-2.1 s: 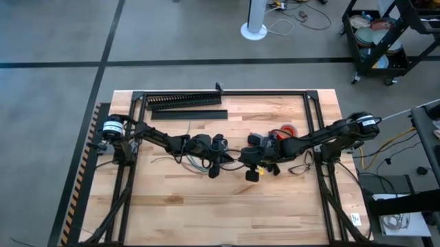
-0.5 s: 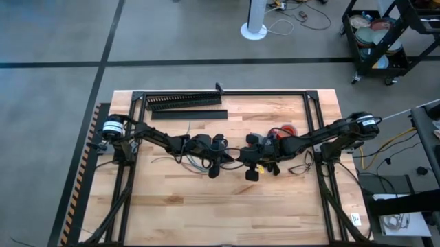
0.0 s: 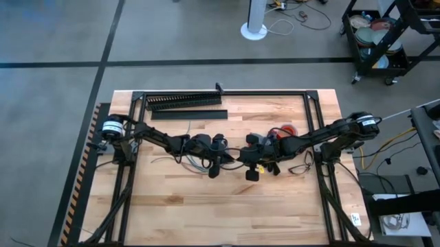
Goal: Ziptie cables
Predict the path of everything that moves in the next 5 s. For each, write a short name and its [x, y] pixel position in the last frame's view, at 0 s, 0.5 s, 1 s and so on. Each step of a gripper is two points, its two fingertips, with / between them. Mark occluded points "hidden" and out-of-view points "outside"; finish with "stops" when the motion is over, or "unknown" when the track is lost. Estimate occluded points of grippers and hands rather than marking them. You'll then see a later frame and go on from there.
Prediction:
multicoloured cable bundle: [196, 159] [196, 159] [197, 158] [203, 158] [204, 158] [206, 158] [205, 160] [201, 169] [197, 176] stops
looped black zip tie: [235, 161] [232, 161] [232, 165] [232, 166] [228, 167] [223, 168] [219, 169] [217, 170] [220, 171] [221, 175] [222, 179]
left gripper: [234, 161]/[234, 162] [231, 141]/[231, 149] [231, 136]/[232, 145] [239, 132]/[240, 140] [227, 130]/[228, 139] [214, 128]/[216, 138] [201, 140]/[202, 148] [187, 158]/[186, 167] [201, 153]/[201, 162] [225, 137]/[227, 147] [231, 134]/[233, 143]
right gripper: [236, 159]/[236, 161] [236, 159]/[236, 161] [238, 166]/[238, 167] [237, 167]/[237, 169] [228, 171]/[228, 173] [219, 175]/[219, 177] [221, 174]/[220, 176] [225, 172]/[224, 174] [228, 174]/[227, 175] [228, 178]/[227, 180] [230, 185]/[229, 186]

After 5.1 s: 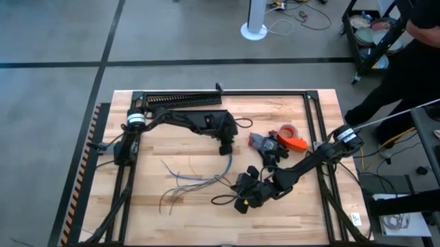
left gripper: [231, 134]/[233, 143] [227, 132]/[229, 141] [225, 138]/[226, 140] [219, 130]/[220, 132] [215, 123]/[217, 127] [217, 126]/[218, 130] [218, 129]/[219, 132] [221, 120]/[222, 128] [213, 126]/[212, 135] [195, 167]/[193, 173] [190, 187]/[189, 192]

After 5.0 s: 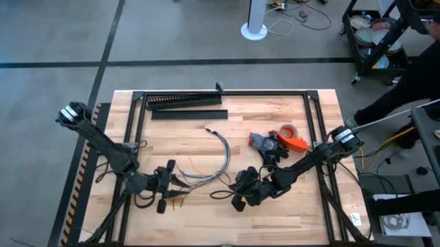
left gripper: [190, 187]/[189, 192] [197, 186]/[196, 192] [201, 181]/[201, 187] [206, 173]/[206, 179] [208, 168]/[208, 173] stops

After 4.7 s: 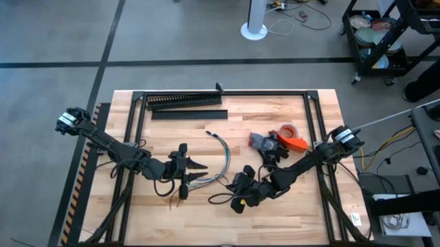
straight black zip tie: hidden hidden hidden hidden hidden hidden hidden hidden hidden [337, 218] [325, 214]

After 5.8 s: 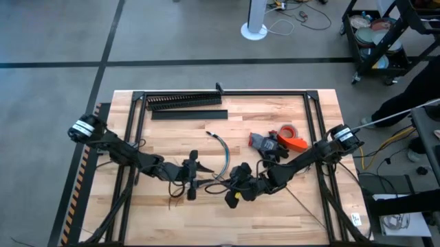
looped black zip tie: [219, 178] [213, 180] [208, 182] stops
left gripper: [214, 172]/[214, 180] [212, 175]/[211, 183] [210, 179]/[208, 186] [208, 183]/[206, 189] [208, 185]/[207, 188] [209, 186]/[208, 188] [209, 188]/[208, 189] [208, 185]/[207, 187] [207, 183]/[207, 185] stops
right gripper: [221, 181]/[220, 183] [216, 183]/[215, 185] [211, 186]/[210, 187] [207, 187]/[206, 189] [207, 188]/[206, 190] [208, 189]/[207, 190] [209, 190]/[208, 192] [209, 190]/[208, 193] [209, 191]/[208, 195] [209, 190]/[207, 194] [208, 181]/[206, 187]

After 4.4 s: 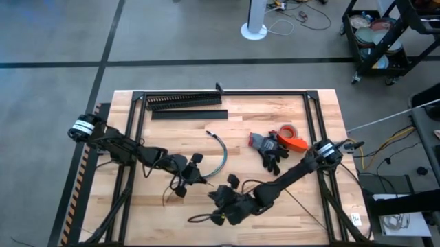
right gripper: [209, 192]/[208, 196] [208, 180]/[206, 187] [207, 181]/[205, 187] [206, 182]/[205, 186] [205, 183]/[204, 185] [207, 186]/[206, 189] [213, 200]/[212, 202] [211, 197]/[210, 199] [207, 190]/[206, 192] [202, 183]/[201, 185] [203, 185]/[202, 186]

